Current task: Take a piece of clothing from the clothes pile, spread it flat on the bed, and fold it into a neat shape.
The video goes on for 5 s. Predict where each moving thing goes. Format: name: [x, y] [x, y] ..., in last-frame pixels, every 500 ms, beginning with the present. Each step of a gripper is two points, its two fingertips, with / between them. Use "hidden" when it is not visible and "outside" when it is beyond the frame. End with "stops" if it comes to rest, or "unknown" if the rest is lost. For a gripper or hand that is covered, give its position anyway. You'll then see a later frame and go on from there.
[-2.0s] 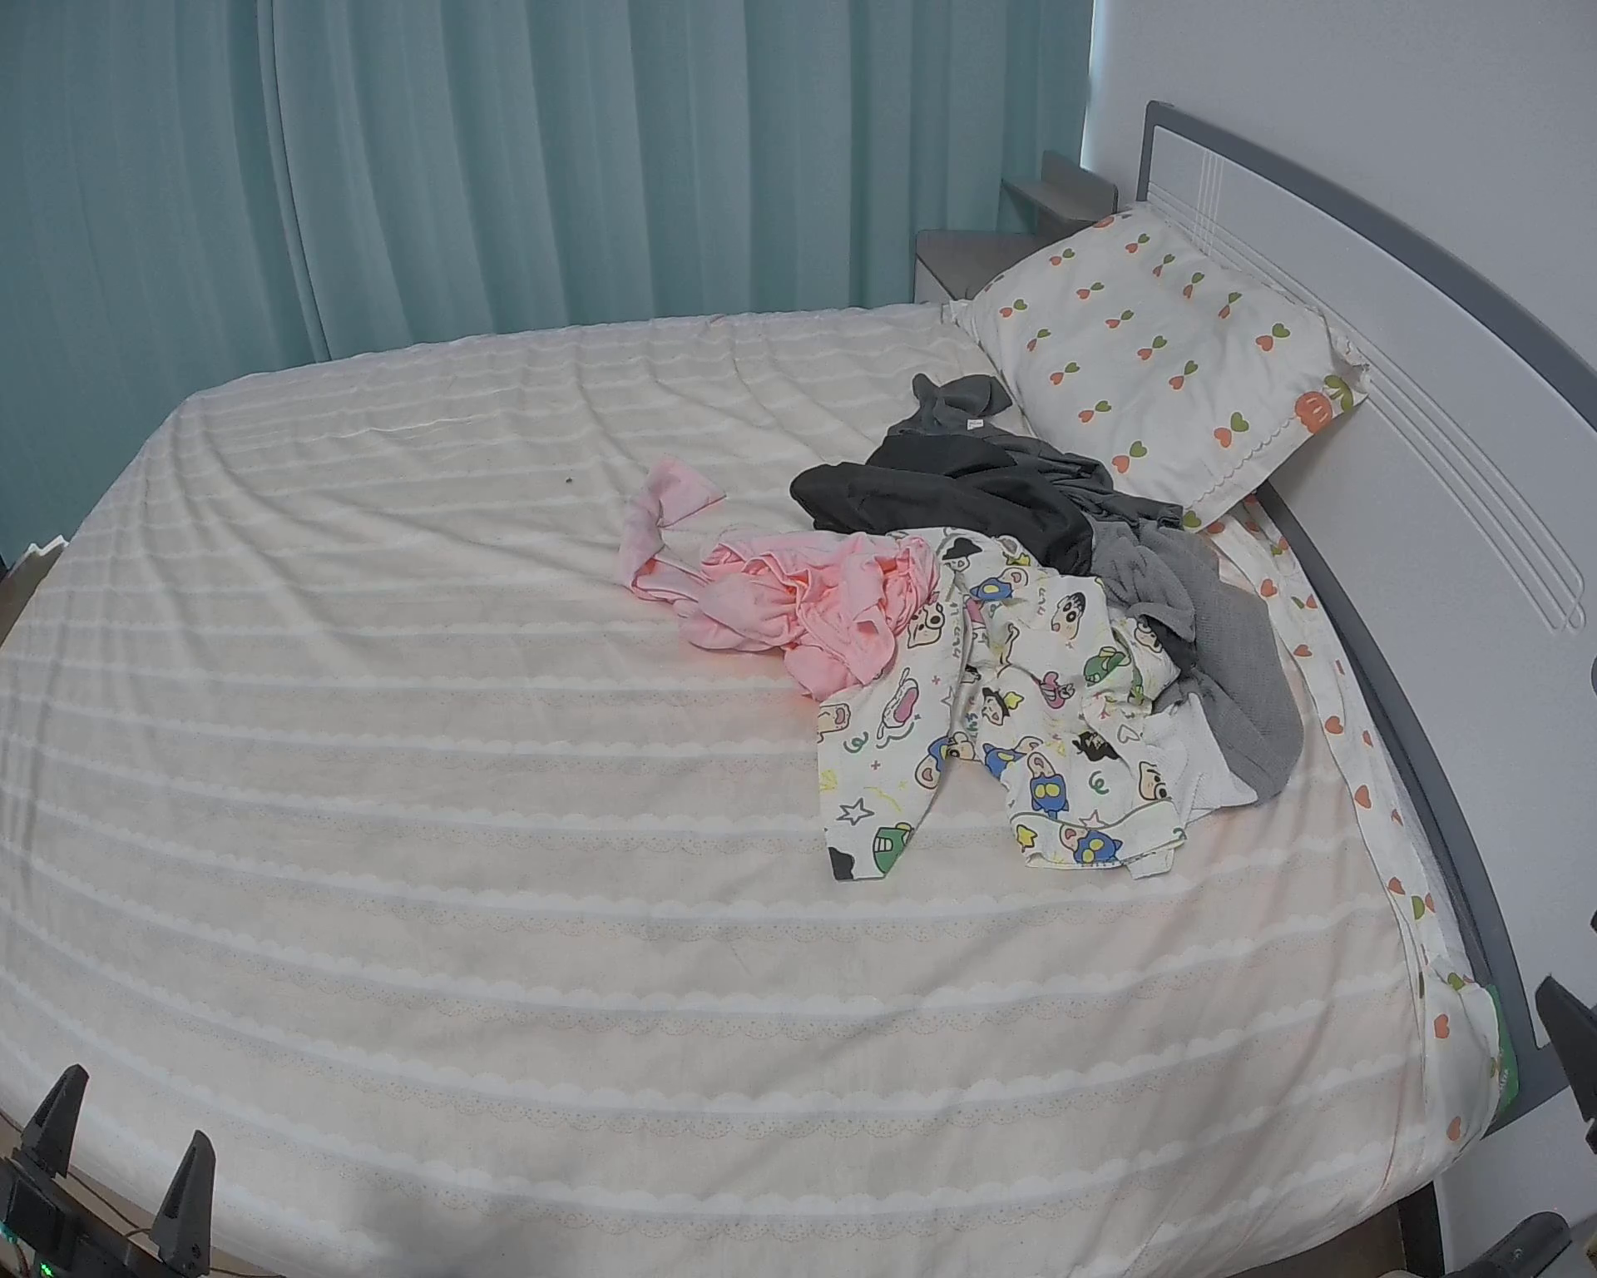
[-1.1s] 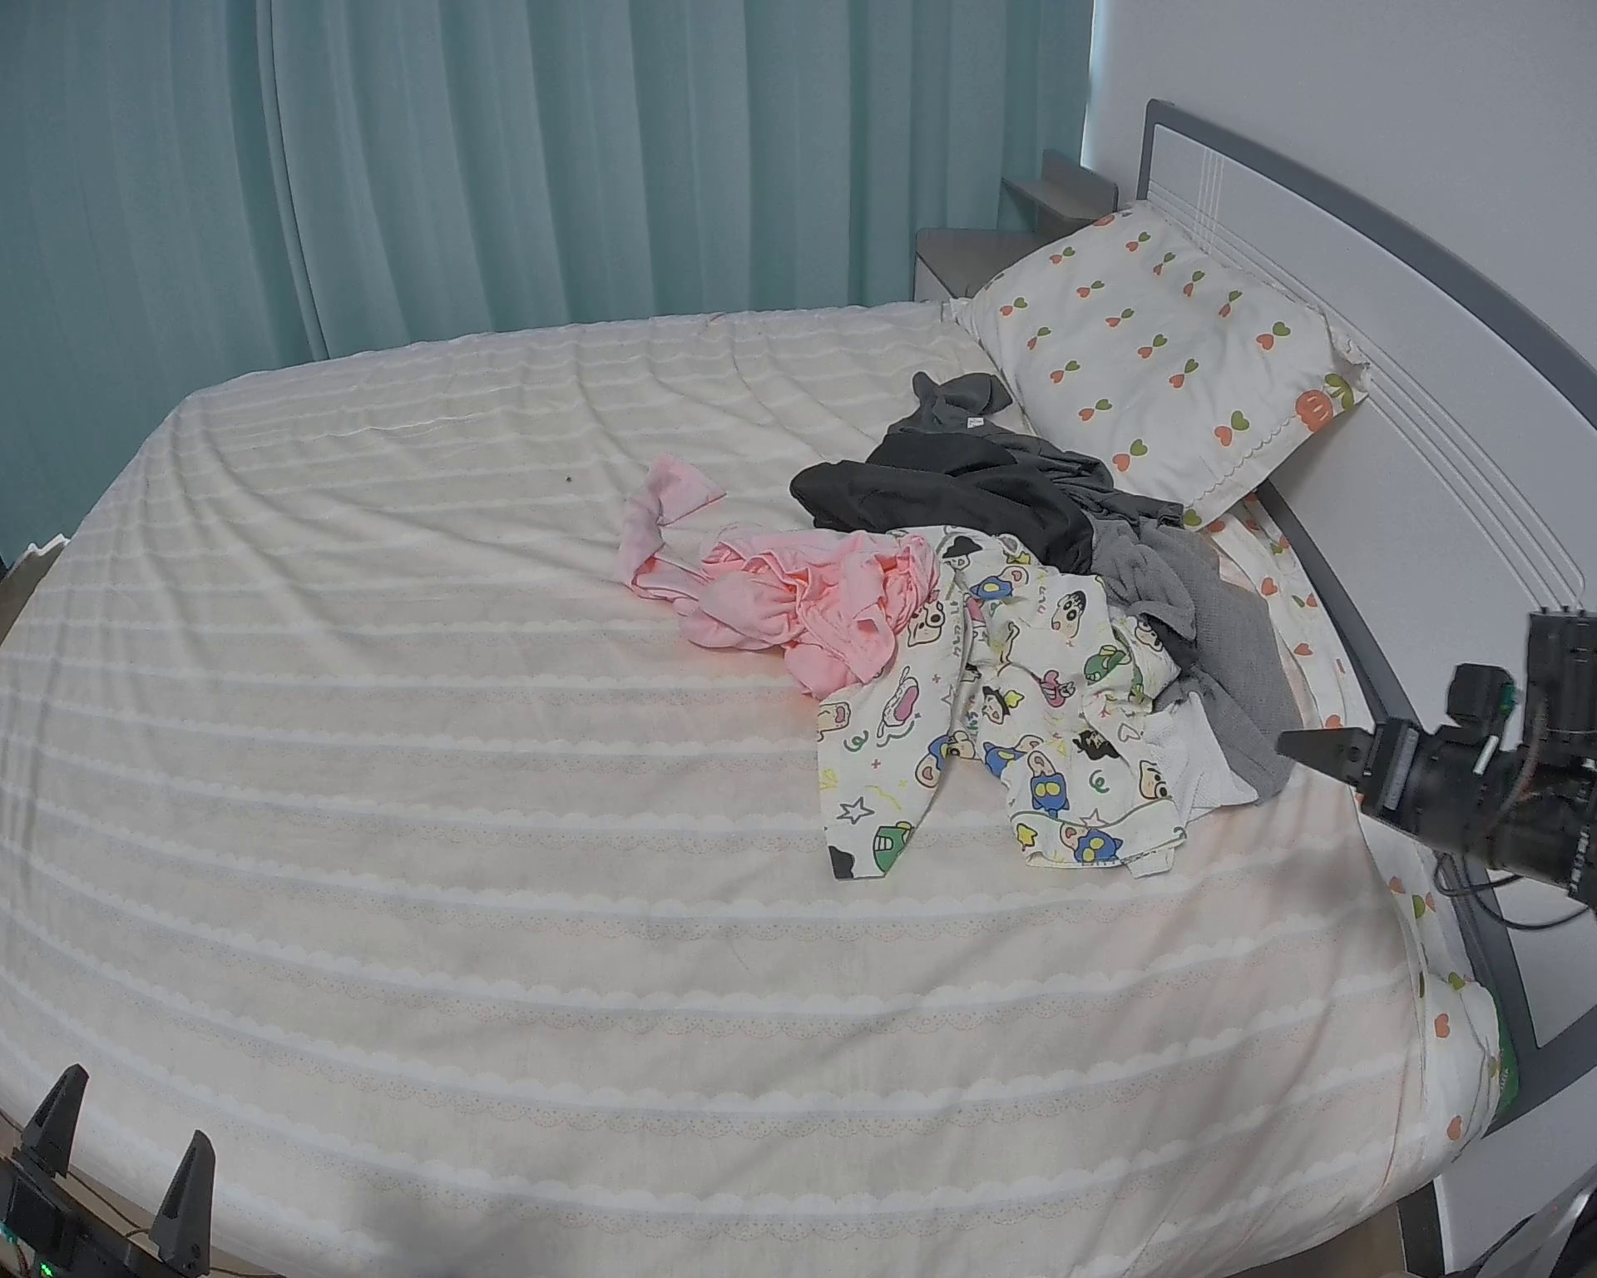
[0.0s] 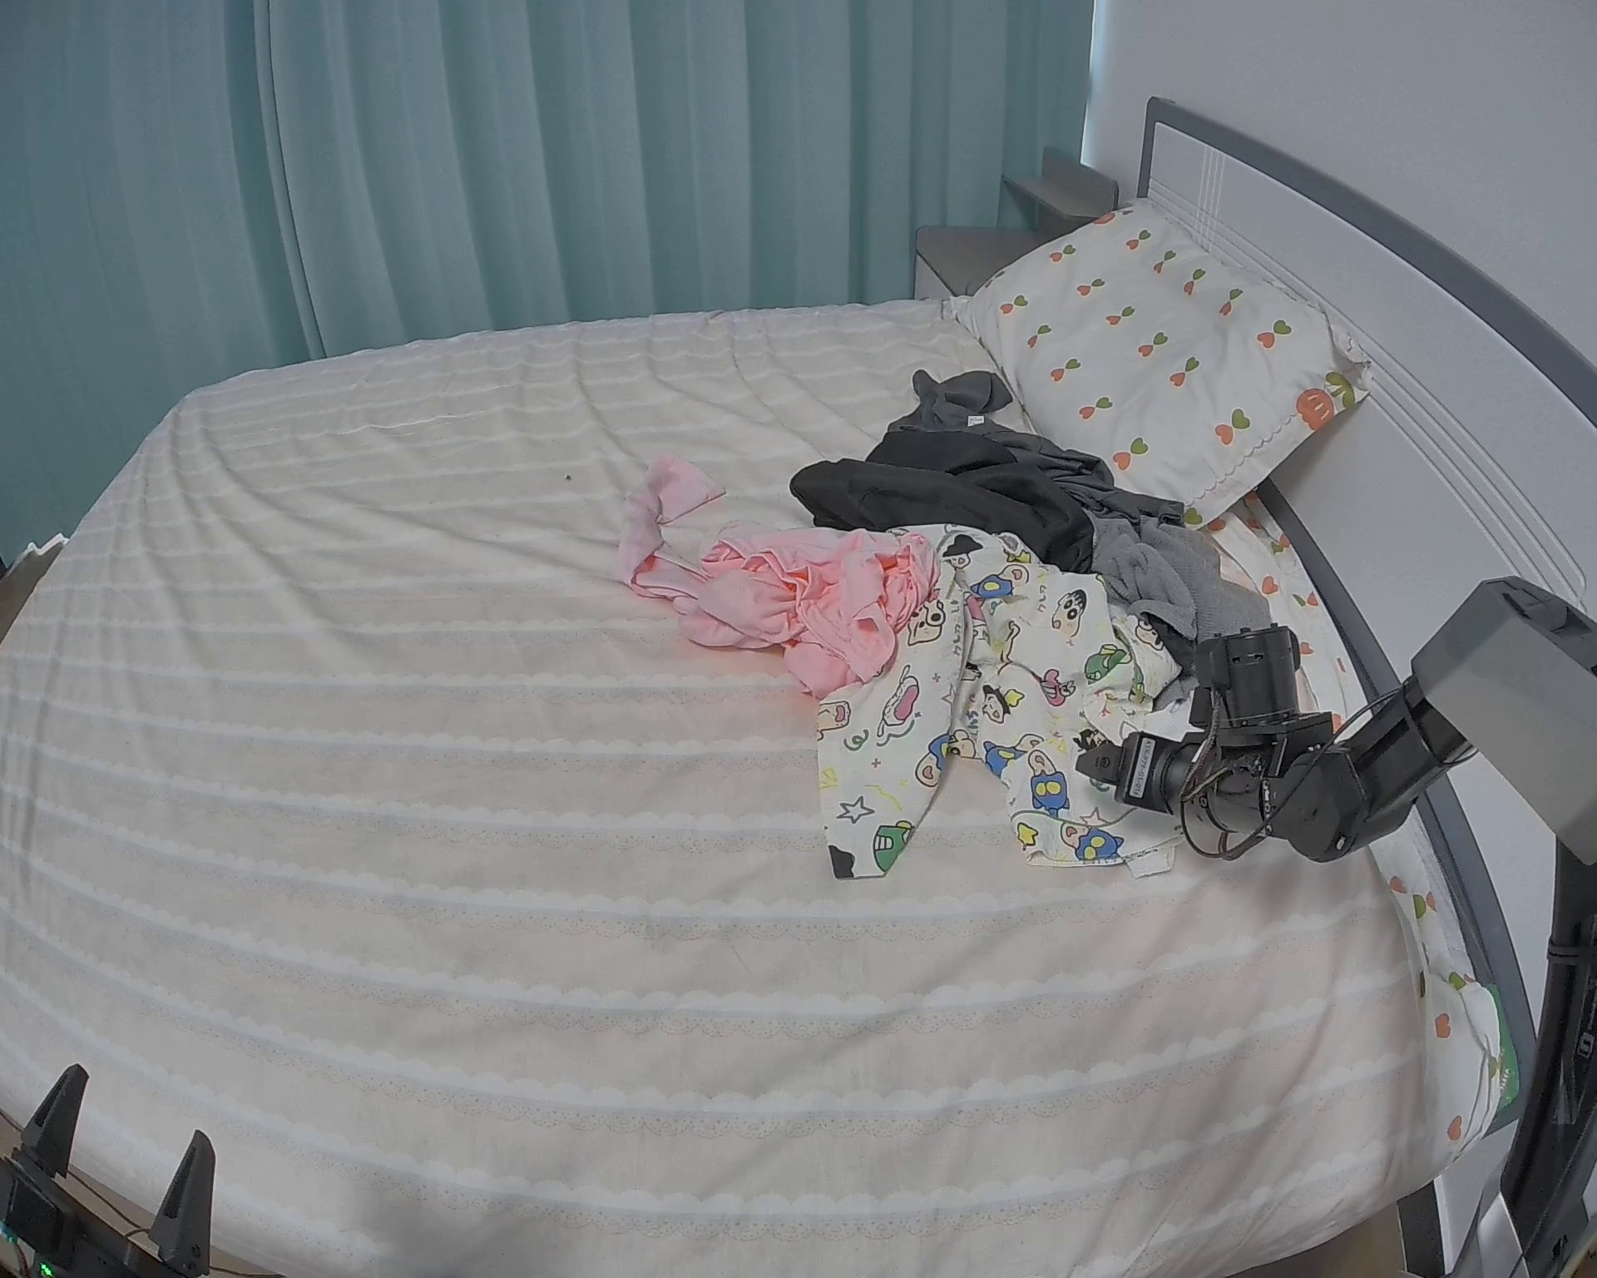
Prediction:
white cartoon-print pajama shirt: [1003, 701] [1003, 701] [1003, 701] [1001, 704] [1000, 716] [998, 731] stops
robot's right gripper: [1083, 765]/[1177, 790] [1080, 767]/[1174, 786] [1050, 784]/[1145, 795] [1084, 814]/[1088, 814] [1085, 859]/[1089, 859] [1111, 886]/[1115, 887] [1042, 855]/[1136, 862] [1012, 825]/[1115, 812] [1081, 833]/[1186, 819] [1050, 909]/[1159, 885] [1034, 907]/[1143, 884]

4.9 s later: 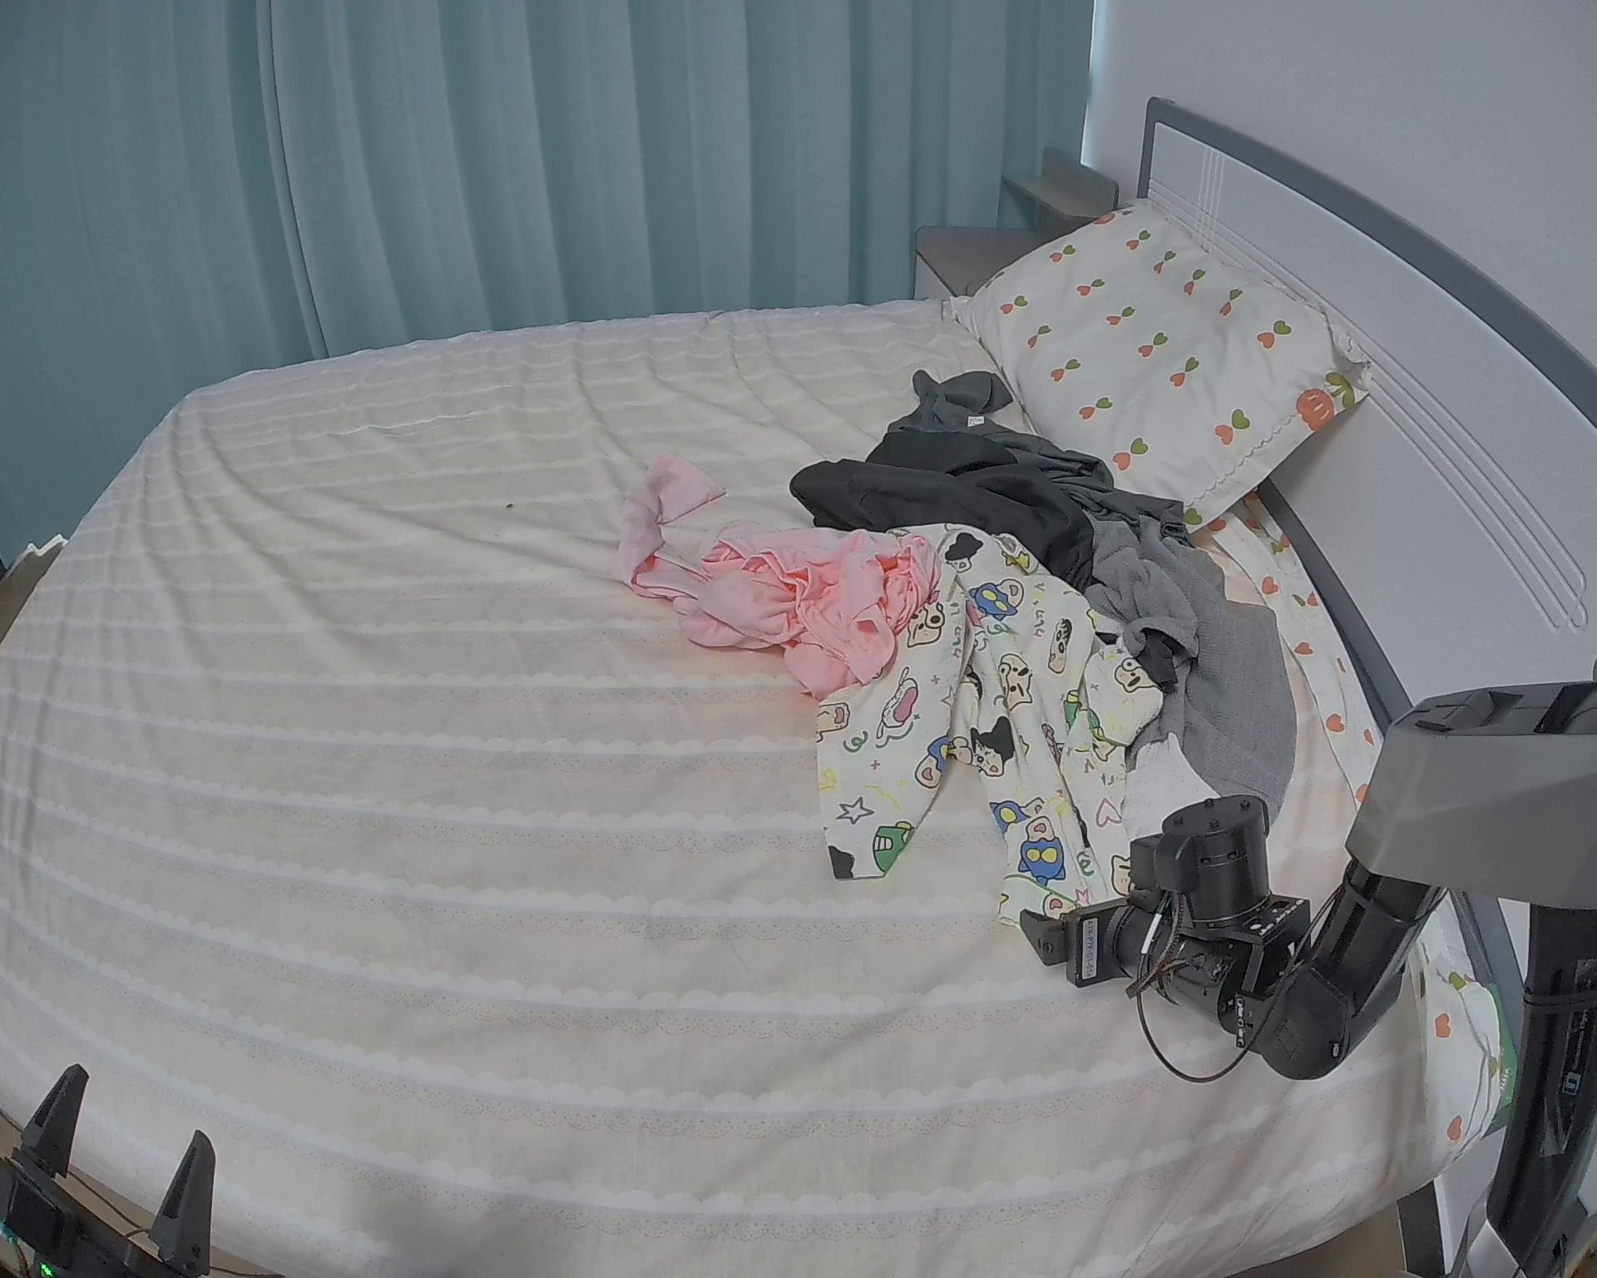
robot's right gripper: [1030, 913]/[1139, 889] [1038, 910]/[1147, 887] [993, 914]/[1103, 887] [973, 884]/[1086, 858] [991, 943]/[1107, 914] [1015, 964]/[1132, 945] [997, 979]/[1110, 993] [1000, 913]/[1105, 945] [1034, 934]/[1139, 963] [986, 877]/[1088, 912] [1028, 922]/[1041, 926]

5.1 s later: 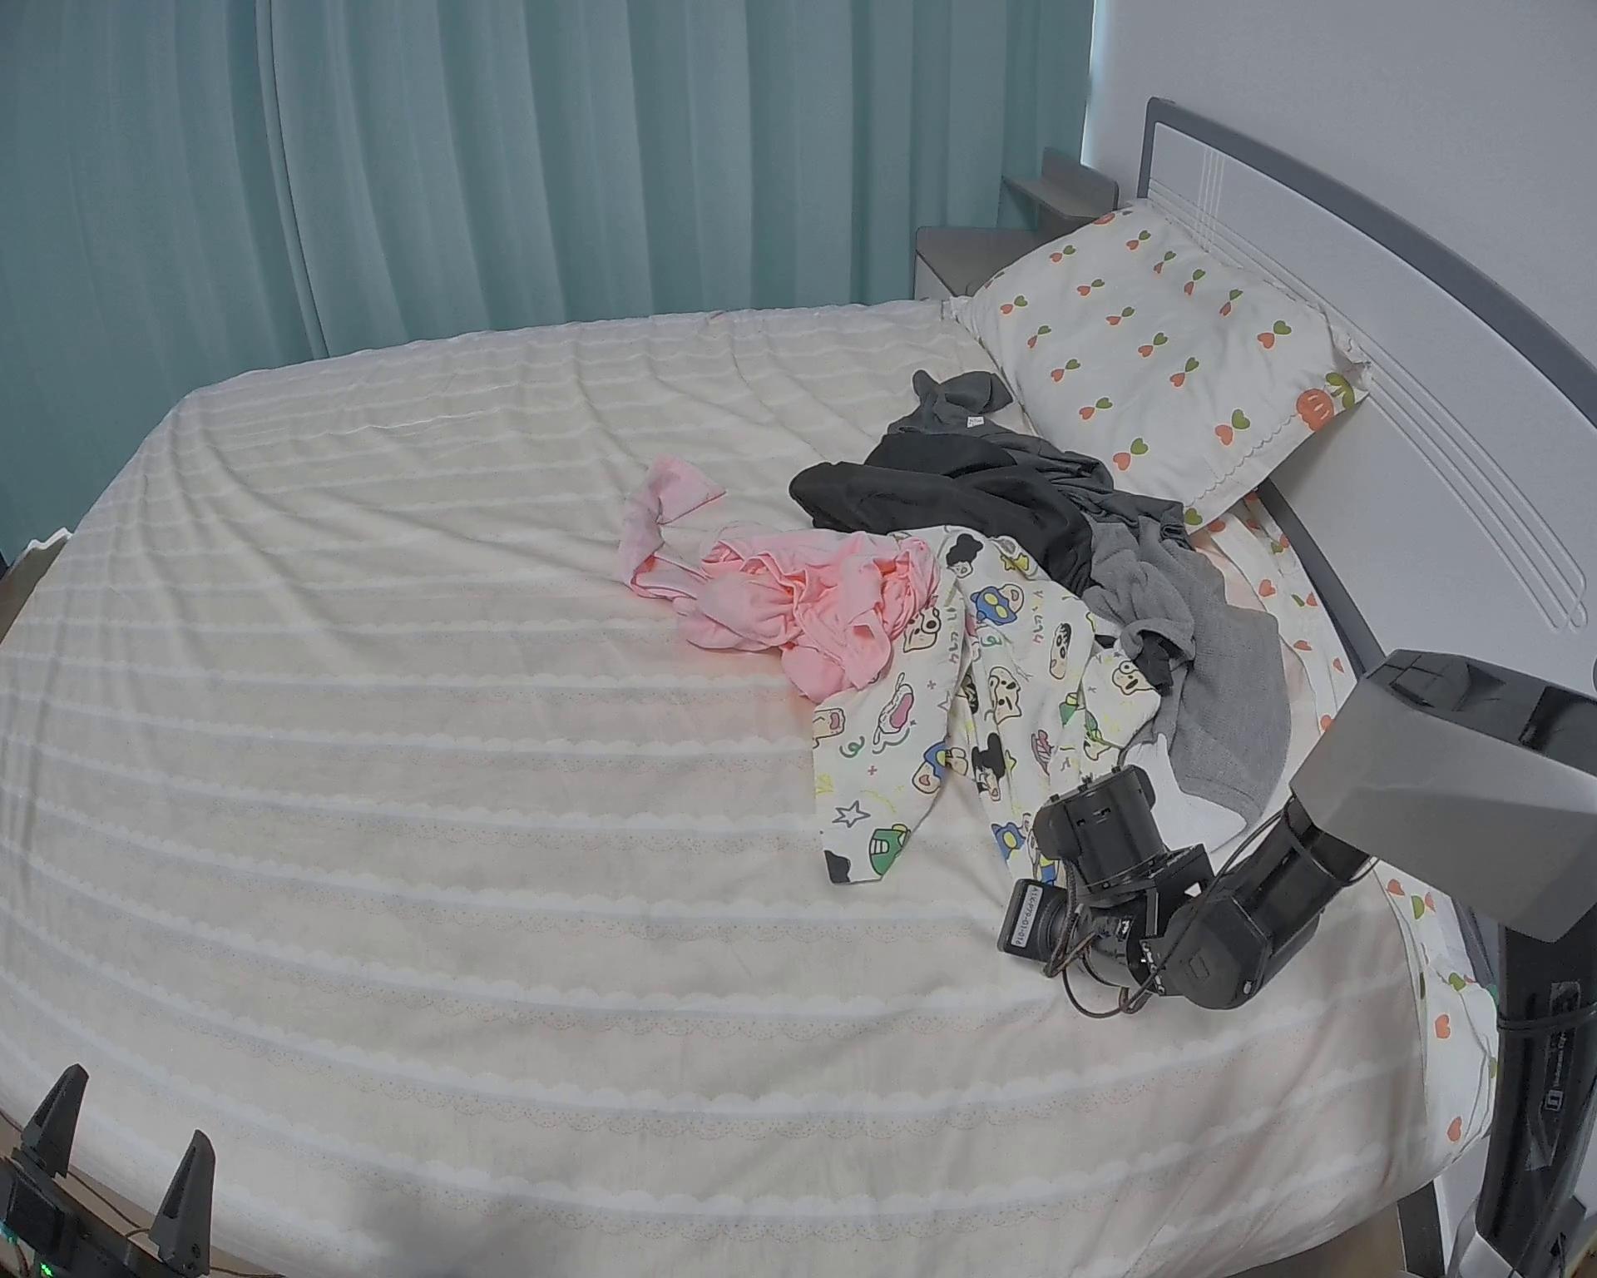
white cartoon-print pajama shirt: [996, 739] [998, 771] [996, 789] [996, 789] [996, 789] [996, 789] [996, 789] [993, 784] [985, 774] [983, 781] [933, 669]
gray and white garment: [1193, 714] [1190, 746] [1188, 761] stops
robot's left gripper: [84, 1071]/[198, 1133] [84, 1071]/[198, 1133] [84, 1071]/[198, 1133] [84, 1071]/[198, 1133] [84, 1071]/[198, 1133] [84, 1071]/[198, 1133] [84, 1071]/[198, 1133] [84, 1071]/[198, 1133] [83, 1070]/[198, 1133] outside/[44, 1014] [246, 994]/[303, 1178]
robot's right gripper: [1031, 930]/[1041, 933] [1073, 1031]/[1084, 1032] [1016, 1043]/[1126, 1045] [1045, 816]/[1145, 842] [1035, 812]/[1132, 837] [1014, 835]/[1110, 857] [1028, 853]/[1049, 856] [1039, 854]/[1044, 855] [1048, 739]/[1053, 741] [1033, 544]/[1037, 547] [971, 228]/[975, 237]

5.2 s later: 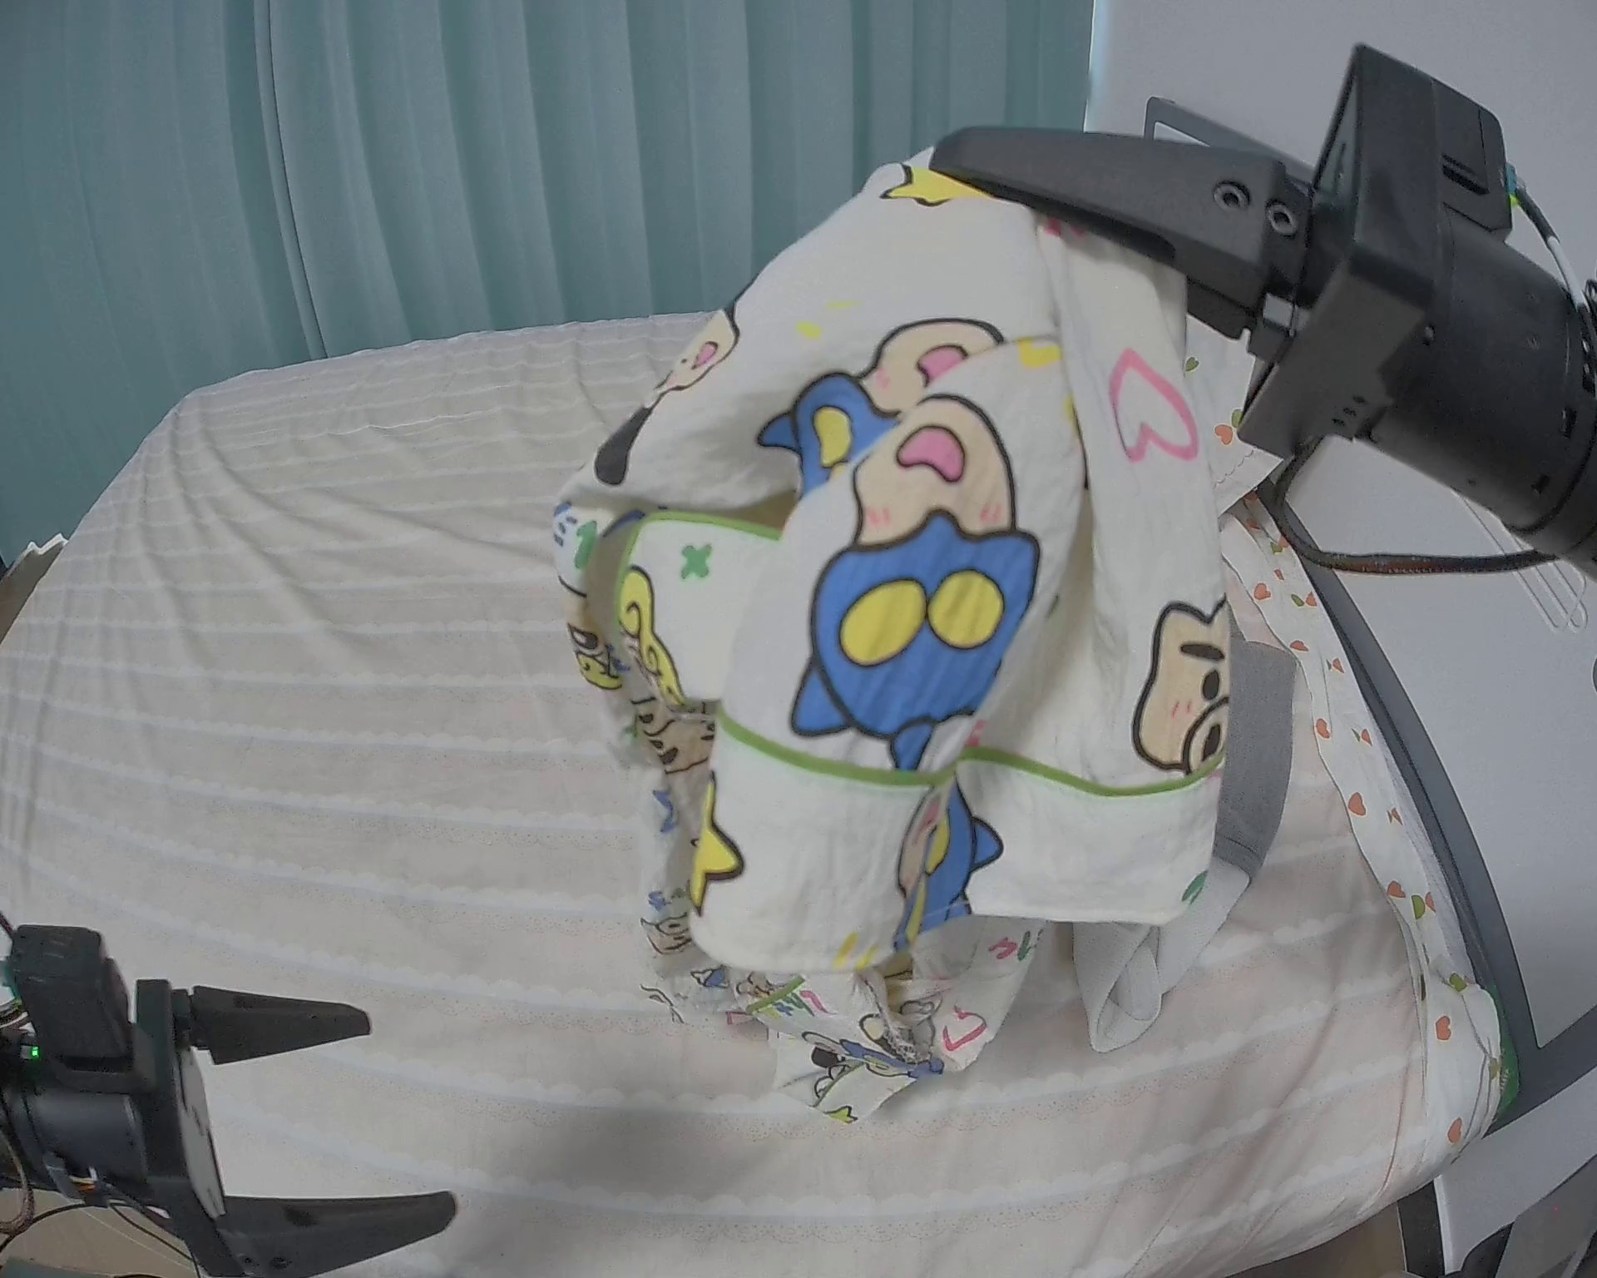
white cartoon-print pajama shirt: [913, 624] [886, 624] [866, 622] [881, 614] [891, 614] [949, 631] [1061, 690] [1130, 748] [1118, 789] [1111, 825] [1128, 844]
robot's left gripper: [360, 1022]/[440, 1197] [497, 978]/[613, 1121] [584, 926]/[707, 1048] [628, 911]/[750, 1013] [699, 977]/[704, 981] [559, 844]/[565, 846] [290, 534]/[297, 534] [280, 555]/[286, 554] [609, 915]/[667, 936] [665, 951]/[772, 1052] [672, 956]/[758, 1076]
robot's right gripper: [933, 139]/[937, 150] [843, 98]/[849, 111] [831, 105]/[838, 119] [842, 100]/[848, 113] [867, 89]/[873, 102] [1059, 171]/[1061, 181] [1158, 400]/[1160, 406] [1198, 364]/[1198, 370] [1175, 360]/[1173, 368] [1170, 430]/[1167, 437] [1187, 430]/[1182, 437]

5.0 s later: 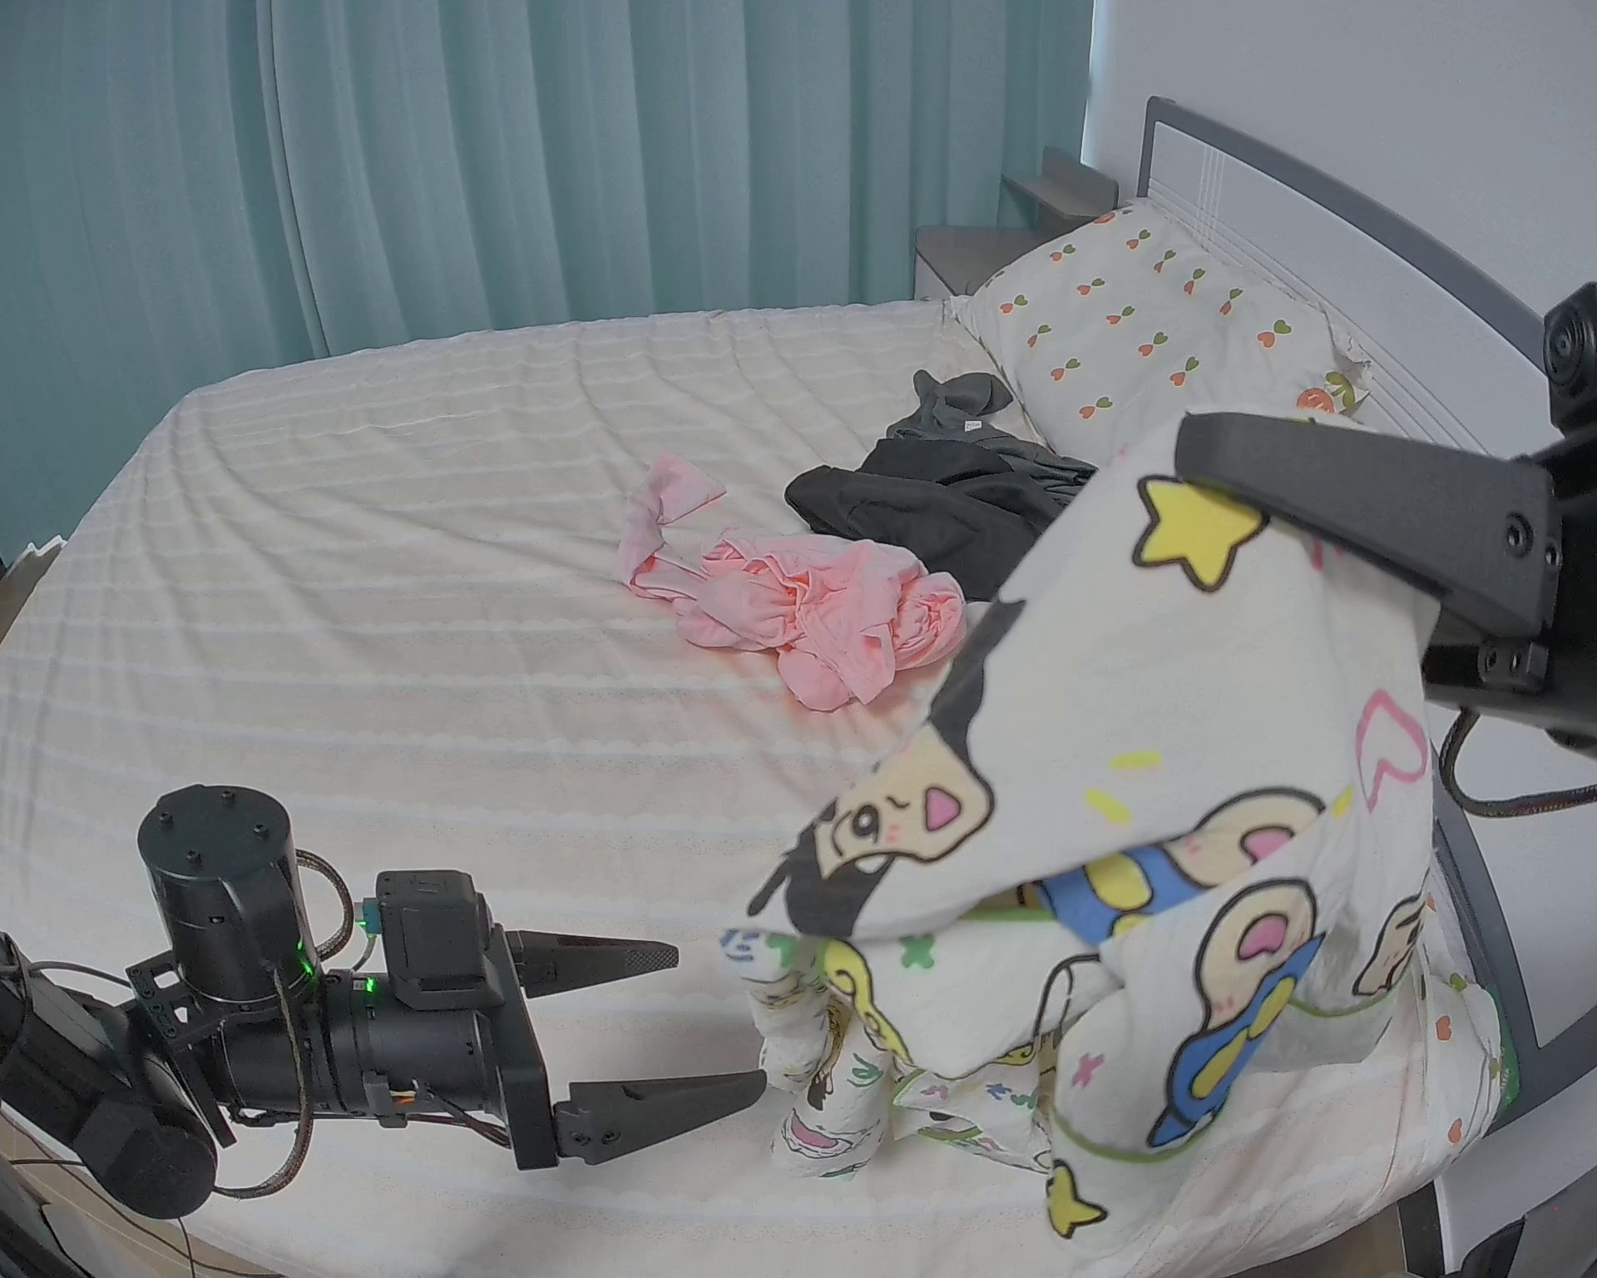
white cartoon-print pajama shirt: [1128, 844] [1103, 851] [1082, 859] [1064, 868] [1053, 870] [1068, 866] [1081, 859] [1092, 850] [1108, 844] [1093, 759] [1007, 739]
robot's left gripper: [672, 956]/[758, 1076] [718, 929]/[807, 1054] [756, 910]/[859, 1037] [717, 763]/[852, 862] [654, 756]/[784, 856] [760, 833]/[890, 938] [811, 960]/[927, 1063] [848, 1025]/[875, 1048] [743, 979]/[749, 983] [499, 750]/[504, 750] [199, 391]/[204, 388]
robot's right gripper: [1187, 430]/[1182, 437] [1153, 451]/[1149, 458] [1111, 481]/[1108, 487] [1106, 509]/[1104, 514] [1113, 506]/[1110, 511] [1101, 501]/[1099, 506] [1094, 489]/[1091, 494] [1130, 456]/[1126, 462] [1243, 422]/[1239, 428] [1363, 417]/[1361, 421] [1437, 304]/[1435, 310]

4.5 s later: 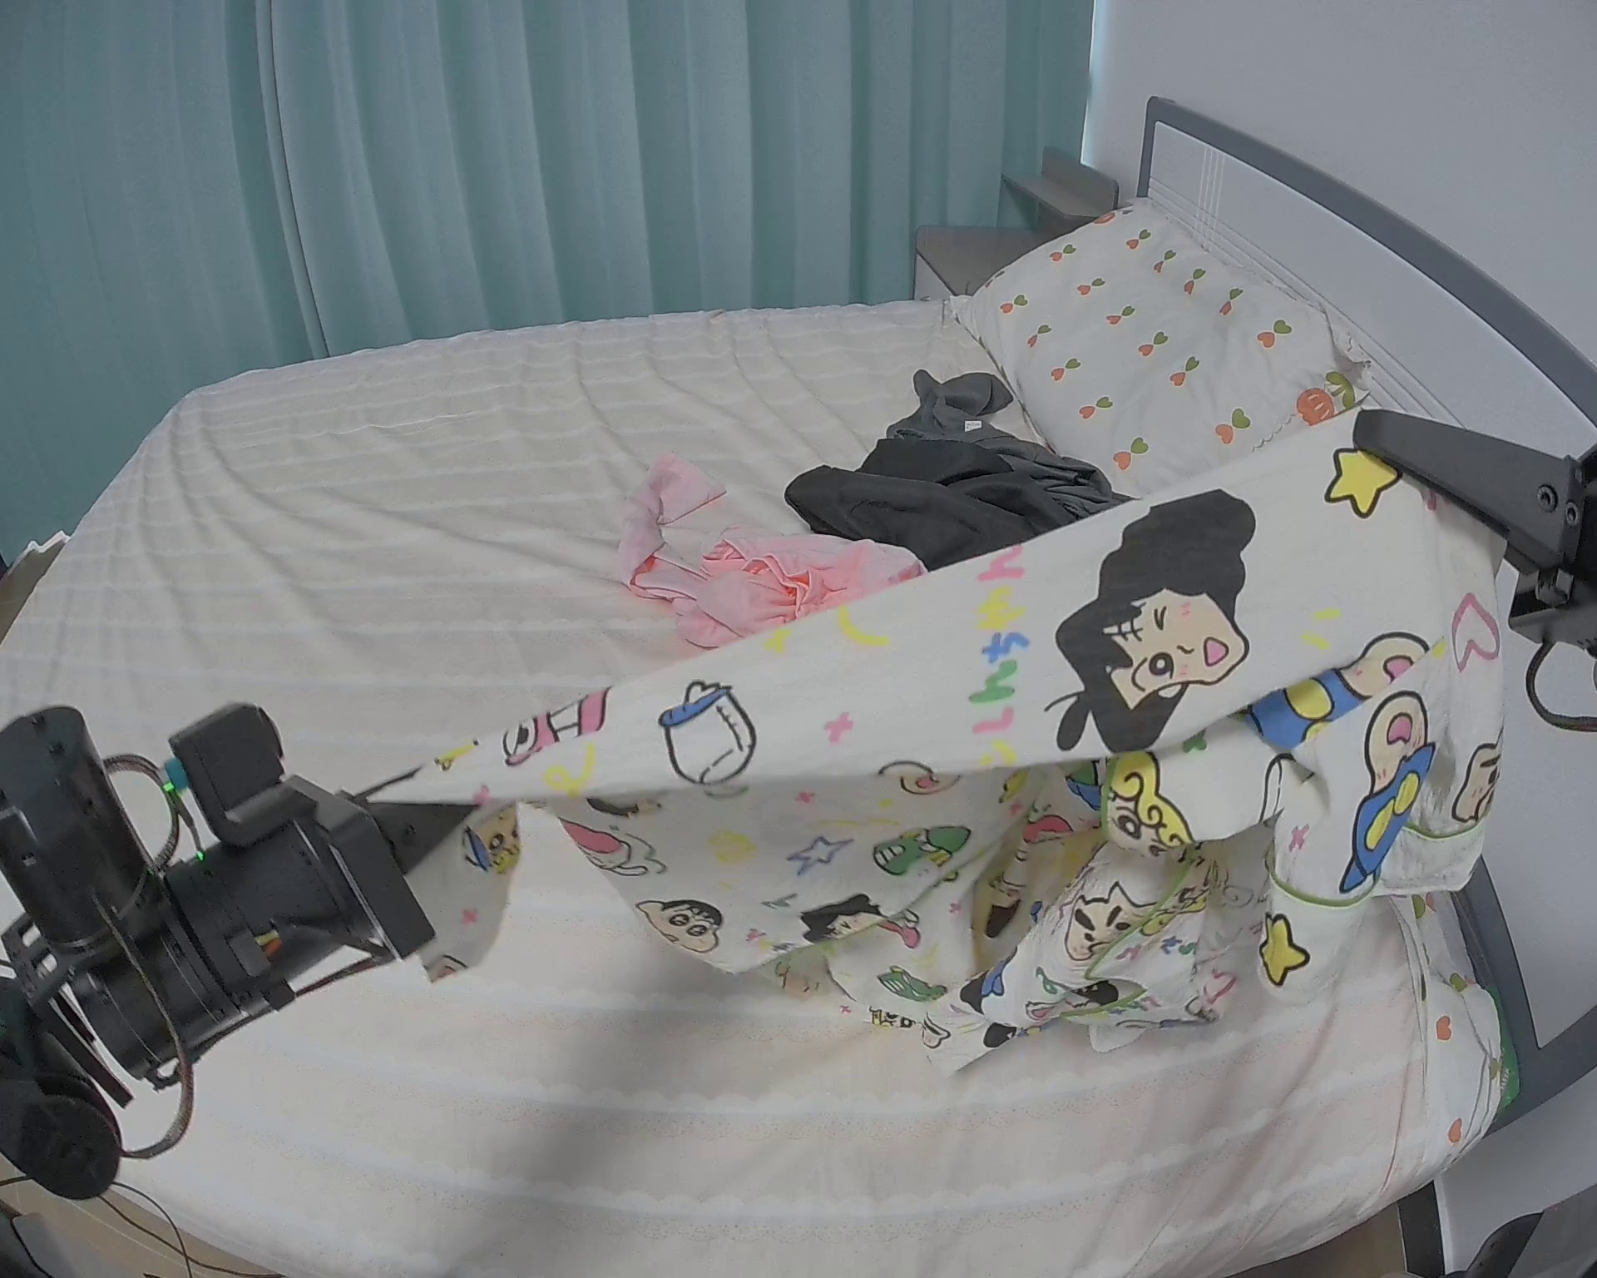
white cartoon-print pajama shirt: [1093, 759] [1007, 739] [922, 719] [836, 699] [851, 688] [861, 811] [845, 808] [831, 799] [831, 809] [848, 804] [836, 941]
gray and white garment: [1188, 761] hidden hidden hidden hidden [1275, 679] hidden hidden hidden [1367, 604] [1352, 584]
robot's left gripper: [499, 750]/[504, 750] [199, 391]/[204, 388] [147, 395]/[152, 392] [151, 410]/[155, 407] [154, 413]/[158, 410] [151, 418]/[156, 415] [142, 419]/[146, 416] [137, 429]/[141, 426] [138, 444]/[143, 441] [109, 467]/[114, 464] [106, 510]/[110, 508]
robot's right gripper: [1363, 417]/[1361, 421] [1437, 304]/[1435, 310] [1449, 420]/[1445, 425] [1445, 458]/[1440, 462] [1446, 455]/[1442, 459] [1410, 445]/[1406, 449] [1384, 400]/[1380, 405] [1361, 448]/[1357, 452] [1366, 467]/[1362, 471] [1488, 454]/[1480, 457] [1520, 532]/[1512, 533]

